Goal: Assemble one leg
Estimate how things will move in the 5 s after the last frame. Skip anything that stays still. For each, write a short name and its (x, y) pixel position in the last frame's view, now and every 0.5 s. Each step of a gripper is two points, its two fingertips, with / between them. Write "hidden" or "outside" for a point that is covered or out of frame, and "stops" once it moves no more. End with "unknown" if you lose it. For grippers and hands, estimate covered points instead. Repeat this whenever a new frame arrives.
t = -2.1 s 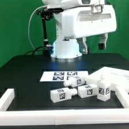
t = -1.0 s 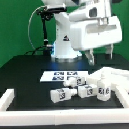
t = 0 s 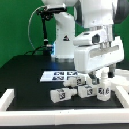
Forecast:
white leg with tags: (104, 88) (104, 88) (103, 88) (97, 85) (79, 79) (61, 73) (43, 67) (43, 67) (41, 68) (38, 72) (36, 76)
gripper: (98, 84)/(110, 78) (97, 85)/(110, 79) (101, 83)/(106, 81) (94, 78)/(99, 76) (58, 58)/(65, 56) (58, 59)/(65, 57) (43, 60)/(50, 59) (43, 60)/(50, 59) (31, 65)/(37, 64) (34, 67)/(41, 66) (32, 69)/(39, 68)

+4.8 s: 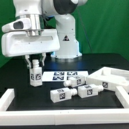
white leg with tags: (36, 74) (36, 78) (34, 80) stops
gripper: (32, 68)/(39, 67) (31, 73)/(38, 71) (29, 75)/(36, 73) (24, 77)/(41, 73) (27, 67)/(45, 64) (52, 66)/(69, 63) (55, 66)/(72, 63) (62, 66)/(81, 63) (63, 67)/(83, 64) (64, 82)/(83, 81) (63, 83)/(82, 82)

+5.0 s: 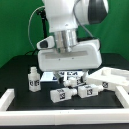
white leg with tags: (34, 80) (34, 80) (34, 80) (34, 80) (33, 80) (32, 78) (33, 79) (33, 79) (31, 79) stops
white leg with tags: (63, 95) (63, 95) (63, 95) (62, 95) (58, 93) (51, 88) (50, 85) (46, 84) (40, 83) (40, 83) (46, 84)
gripper: (63, 83)/(82, 82) (56, 88)/(74, 88) (56, 91)/(72, 93) (59, 93)/(69, 94) (59, 92)/(66, 93) (46, 86)/(54, 86) (47, 85)/(54, 85) (43, 82)/(50, 82) (39, 81)/(46, 81) (36, 81)/(47, 81) (52, 74)/(69, 74)

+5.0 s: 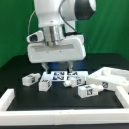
white leg with tags: (46, 84) (46, 84) (46, 84) (46, 84) (46, 84) (46, 84) (46, 84) (42, 83) (38, 83) (33, 82) (33, 82)
white leg with tags: (90, 91) (90, 91) (90, 91) (90, 91) (90, 91) (90, 91) (81, 89) (67, 87) (53, 86) (42, 84) (46, 84)
gripper: (52, 74)/(69, 74) (54, 76)/(71, 75) (72, 78)/(89, 79) (77, 82)/(94, 83) (80, 87)/(96, 90) (86, 91)/(96, 92) (75, 88)/(83, 89) (63, 80)/(70, 80) (58, 85)/(65, 85) (38, 85)/(45, 86) (37, 85)/(43, 85)

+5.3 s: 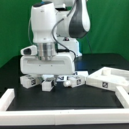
white leg with tags: (33, 81) (33, 81) (33, 81) (33, 81) (36, 82) (38, 83) stops
gripper: (43, 85)/(52, 86) (45, 83)/(61, 84) (34, 77)/(50, 77) (28, 78)/(44, 79) (32, 79)/(48, 80) (44, 80)/(60, 81) (49, 77)/(66, 78) (67, 76)/(84, 77) (82, 74)/(100, 73) (85, 73)/(103, 72) (86, 72)/(103, 72)

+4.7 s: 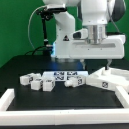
white square tabletop: (113, 79) (113, 79) (113, 79) (113, 79) (113, 77) (111, 71) (107, 71) (105, 73) (102, 78) (96, 82) (85, 89)
gripper: (87, 70)/(105, 70) (86, 72)/(103, 73) (87, 72)/(102, 74) (90, 73)/(101, 75) (94, 73)/(95, 74) (90, 65)/(92, 65) (84, 67)/(86, 67) (82, 72)/(84, 72) (80, 75)/(82, 74) (72, 79)/(73, 79) (61, 85)/(62, 85)

